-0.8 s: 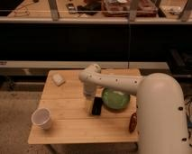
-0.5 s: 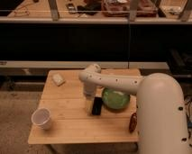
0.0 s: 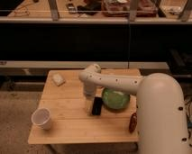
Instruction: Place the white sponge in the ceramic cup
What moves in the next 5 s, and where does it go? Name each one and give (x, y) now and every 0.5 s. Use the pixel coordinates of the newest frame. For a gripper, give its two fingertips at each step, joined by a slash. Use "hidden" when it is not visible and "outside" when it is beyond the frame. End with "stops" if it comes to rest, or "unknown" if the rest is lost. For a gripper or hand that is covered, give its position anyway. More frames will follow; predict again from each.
robot's right gripper: (91, 94)/(88, 110) (91, 94)/(88, 110) (91, 94)/(88, 110) (87, 89)/(84, 104) (73, 68)/(68, 83) (69, 63)/(62, 78) (65, 64)/(58, 78) (63, 66)/(54, 79) (62, 72)/(52, 84) (61, 74)/(51, 86) (60, 78)/(53, 85)

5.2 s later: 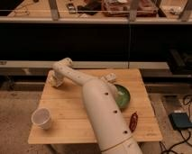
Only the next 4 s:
white sponge: (56, 80) (54, 74) (55, 79) (53, 82) (34, 104) (33, 110) (32, 115) (35, 119) (36, 121)
robot's right gripper: (57, 79)/(53, 83) (57, 75)/(57, 76) (60, 82)/(60, 83) (59, 85)/(59, 86) (40, 105)/(41, 106) (32, 116)/(33, 118) (35, 108)/(40, 122) (37, 108)/(46, 129) (36, 104)/(44, 126)

